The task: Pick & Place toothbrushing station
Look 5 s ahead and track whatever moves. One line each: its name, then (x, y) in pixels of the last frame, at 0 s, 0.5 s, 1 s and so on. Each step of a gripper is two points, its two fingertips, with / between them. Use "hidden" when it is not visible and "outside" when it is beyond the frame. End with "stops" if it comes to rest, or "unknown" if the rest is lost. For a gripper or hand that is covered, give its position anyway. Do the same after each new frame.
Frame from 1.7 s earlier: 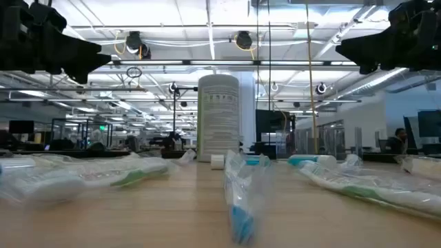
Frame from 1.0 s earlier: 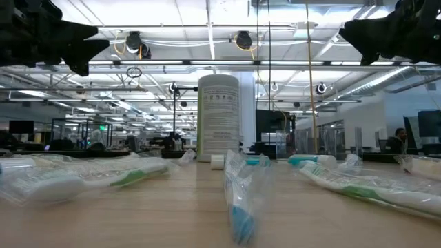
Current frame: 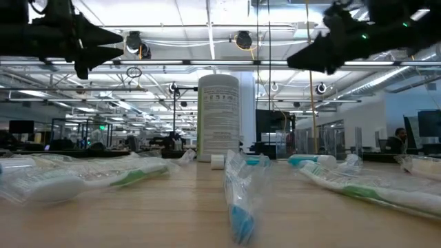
wrapped teal and white toothbrush: (378, 169) (378, 169) (378, 169) (378, 169) (378, 169) (365, 148) (349, 122) (333, 97) (331, 108) (330, 116) (332, 119)
robot's left gripper: (127, 51)/(126, 39) (143, 56)/(145, 46) (152, 68)/(154, 62) (154, 74)/(155, 70) (154, 74)/(156, 70) (157, 68)/(159, 64) (158, 67)/(159, 63) (160, 61)/(162, 56) stops
robot's right gripper: (283, 59)/(285, 62) (287, 82)/(289, 90) (340, 128)/(349, 134) (344, 160)/(355, 165) (346, 167)/(347, 168) (297, 96)/(297, 96) (310, 61)/(310, 61) (322, 69)/(322, 69) (322, 95)/(322, 95) (322, 96)/(323, 97) (323, 99)/(328, 101)

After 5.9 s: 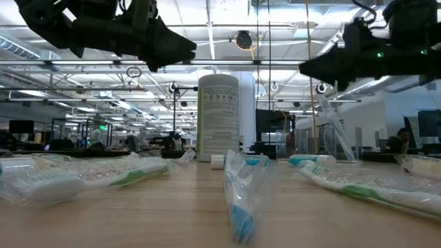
small blue mouthwash bottle: (311, 161) (311, 161) (311, 161) (311, 161) (300, 160) (299, 157) (301, 152) (295, 106) (301, 104) (311, 114) (318, 115)
robot's left gripper: (197, 54)/(198, 46) (199, 63)/(202, 58) (195, 65)/(200, 61) (198, 59)/(203, 55) (200, 55)/(205, 51) (200, 55)/(205, 51) (200, 54)/(205, 53) (193, 55)/(198, 58) (187, 61)/(194, 63) (184, 66)/(191, 67) (184, 66)/(191, 68)
robot's right gripper: (297, 61)/(297, 66) (258, 80)/(262, 81) (300, 124)/(305, 125) (315, 151)/(321, 151) (317, 162)/(321, 164) (319, 170)/(324, 170) (319, 163)/(320, 161) (309, 101)/(305, 98) (323, 92)/(317, 89) (325, 108)/(318, 106) (332, 100)/(325, 97)

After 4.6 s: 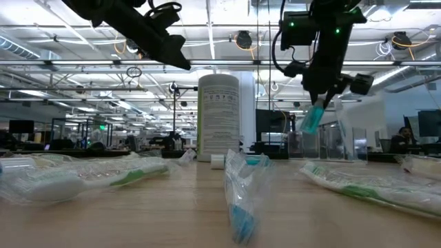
small blue mouthwash bottle: (314, 116) (321, 118) (327, 133) (328, 139) (328, 140) (324, 140) stops
robot's left gripper: (184, 66)/(191, 68) (184, 66)/(191, 68) (184, 66)/(192, 67) (184, 66)/(192, 67) (185, 64)/(193, 65) (185, 65)/(192, 65) (194, 63)/(200, 61) (203, 59)/(205, 52) (197, 90)/(194, 82) (223, 148)/(224, 146) (220, 161)/(220, 160)
robot's right gripper: (324, 106)/(317, 103) (335, 105)/(328, 102) (335, 127)/(327, 125) (339, 127)/(331, 125) (339, 126)/(327, 123) (328, 121)/(316, 114) (323, 112)/(316, 102) (292, 91)/(290, 94) (298, 111)/(298, 115) (289, 105)/(290, 112) (288, 102)/(289, 109)

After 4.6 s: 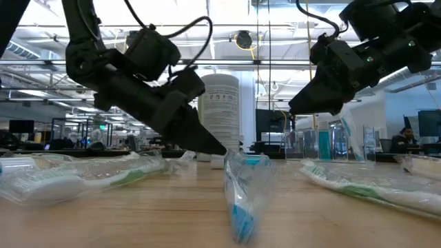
small blue mouthwash bottle: (240, 162) (240, 162) (240, 162) (247, 137) (259, 95) (270, 64) (290, 85) (312, 102) (307, 114) (310, 120) (314, 128)
robot's left gripper: (223, 154)/(224, 152) (221, 160)/(221, 159) (221, 160)/(221, 159) (221, 159)/(221, 159) (240, 104)/(240, 106) (256, 56)/(255, 62) (281, 83)/(276, 90) (301, 87)/(296, 94) (297, 99)/(292, 106) (300, 99)/(294, 107) (305, 96)/(298, 107)
robot's right gripper: (289, 104)/(290, 110) (288, 102)/(289, 109) (289, 103)/(289, 109) (299, 101)/(296, 111) (332, 88)/(325, 101) (367, 110)/(359, 124) (379, 107)/(369, 124) (392, 104)/(380, 122) stops

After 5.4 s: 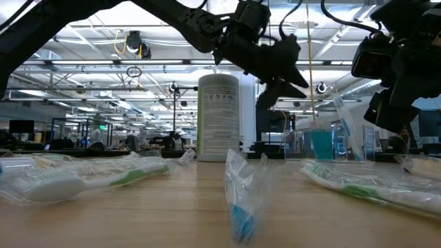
wrapped white toothbrush: (152, 161) (152, 161) (152, 161) (152, 161) (152, 161) (152, 161) (166, 156) (185, 150) (204, 144) (235, 128) (269, 110)
robot's left gripper: (306, 82)/(304, 92) (263, 37)/(264, 39) (177, 21)/(176, 16) (173, 83)/(177, 77) (171, 135)/(180, 131) (176, 155)/(185, 151) (181, 153)/(187, 150) (184, 169)/(193, 166) (217, 144)/(217, 143) (269, 33)/(269, 33) (296, 48)/(296, 48)
robot's right gripper: (392, 104)/(380, 122) (389, 102)/(377, 120) (326, 79)/(317, 88) (300, 47)/(296, 54) (304, 65)/(300, 71) (309, 67)/(304, 75) (309, 68)/(304, 75) (310, 70)/(304, 77) (311, 69)/(305, 77) (362, 101)/(352, 114) (373, 120)/(363, 133)

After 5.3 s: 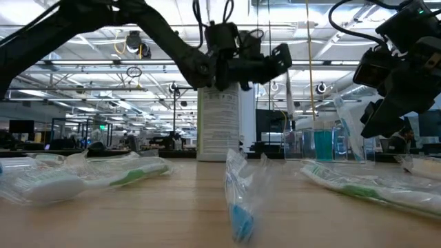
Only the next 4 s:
wrapped white toothbrush: (289, 99) (290, 119) (291, 128) (311, 124) stops
robot's left gripper: (287, 70)/(287, 70) (292, 91)/(292, 91) (292, 99)/(297, 99) (281, 79)/(292, 78) (233, 37)/(241, 33) (192, 42)/(197, 38) (185, 66)/(191, 64) (192, 60)/(198, 57) (193, 59)/(199, 56)
robot's right gripper: (373, 120)/(363, 133) (373, 120)/(363, 132) (373, 120)/(363, 132) (372, 120)/(362, 132) (323, 64)/(315, 72) (287, 30)/(282, 41) (309, 85)/(312, 95) outside outside

